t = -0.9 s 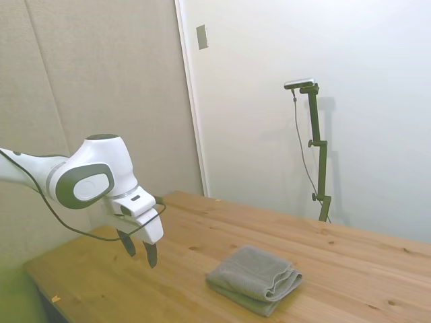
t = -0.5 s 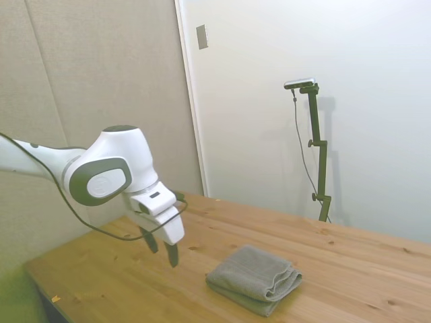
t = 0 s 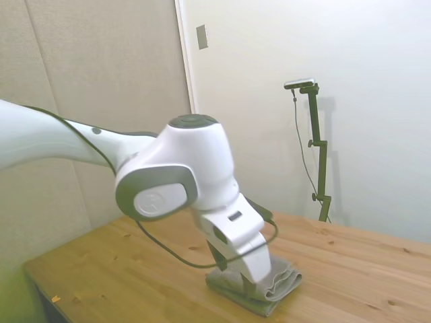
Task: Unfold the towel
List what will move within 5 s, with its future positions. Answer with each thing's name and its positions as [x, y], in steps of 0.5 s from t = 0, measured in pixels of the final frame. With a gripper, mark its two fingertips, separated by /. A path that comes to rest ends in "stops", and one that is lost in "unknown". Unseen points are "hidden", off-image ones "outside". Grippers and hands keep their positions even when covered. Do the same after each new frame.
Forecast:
gray towel: [253, 279] [253, 279] [253, 279] [253, 279] [252, 278] [251, 277] [250, 275] [247, 276] [239, 268] [222, 267] [211, 269]
robot gripper: [223, 271]/[251, 297] [265, 284]/[294, 318] [247, 278]/[275, 306] [251, 280]/[266, 295] [254, 282]/[260, 289] [252, 280]/[258, 287] [246, 268]/[252, 275] [237, 262]/[242, 267] [210, 235]/[214, 239] [174, 233]/[178, 237] [152, 244]/[160, 248]

